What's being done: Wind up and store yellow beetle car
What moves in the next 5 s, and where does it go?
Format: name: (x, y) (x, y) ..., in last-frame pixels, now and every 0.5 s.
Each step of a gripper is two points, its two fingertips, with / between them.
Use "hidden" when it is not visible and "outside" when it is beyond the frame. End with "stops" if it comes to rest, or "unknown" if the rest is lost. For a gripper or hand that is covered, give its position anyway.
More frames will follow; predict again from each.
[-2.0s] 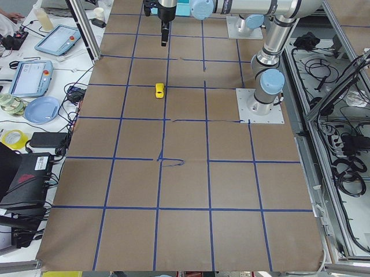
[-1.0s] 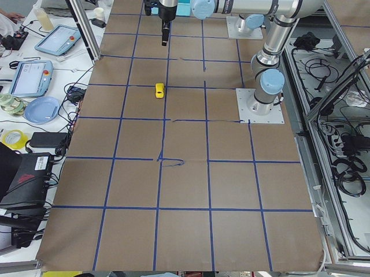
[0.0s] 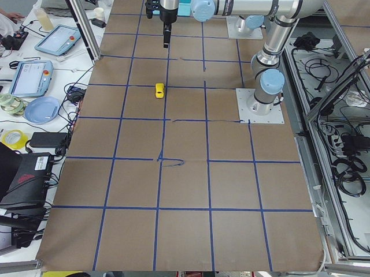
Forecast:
robot's left gripper: (166, 48)/(166, 36) (166, 48)/(166, 36) (165, 49)/(166, 37) (161, 58)/(167, 46) (156, 71)/(168, 62) (154, 80)/(169, 76) (153, 82)/(167, 80) (152, 82)/(165, 81) (152, 85)/(165, 85) (154, 89)/(166, 88) (155, 89)/(166, 88)

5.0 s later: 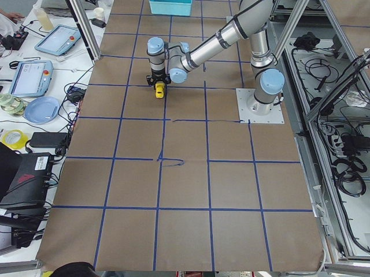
yellow beetle toy car: (160, 91) (159, 92) (159, 93) (159, 93) (159, 93) (160, 93) (160, 96) (160, 101) (160, 107) hidden hidden
robot's left gripper: (155, 89)/(166, 88) (157, 90)/(165, 90) (156, 93)/(163, 93) (156, 94)/(163, 94) (157, 94)/(163, 94) (157, 93)/(164, 93) (157, 94)/(164, 94) (157, 99)/(164, 99) (157, 107)/(164, 107) (156, 111)/(164, 111) (151, 109)/(166, 109)

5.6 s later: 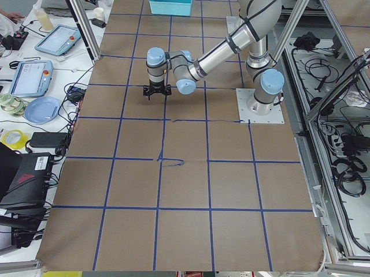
robot's left gripper: (150, 99)/(165, 98) (152, 69)/(165, 63) (159, 47)/(165, 36) (166, 37)/(169, 25) stops
robot's right gripper: outside outside outside outside (166, 1)/outside (166, 1)/outside (167, 3)/outside (169, 6)/outside (173, 7)/(169, 0) (174, 13)/(165, 9) (170, 15)/(160, 11)

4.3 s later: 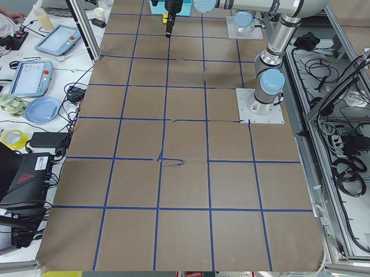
yellow beetle toy car: (166, 18) (166, 18) (166, 18) (165, 17) (160, 10) (157, 6) hidden hidden hidden hidden hidden
robot's right gripper: (176, 10)/(169, 5) (172, 14)/(162, 10) (170, 17)/(160, 14) (169, 20)/(162, 18) (165, 20)/(159, 19) outside outside outside (175, 5)/(170, 4) (177, 2)/outside outside

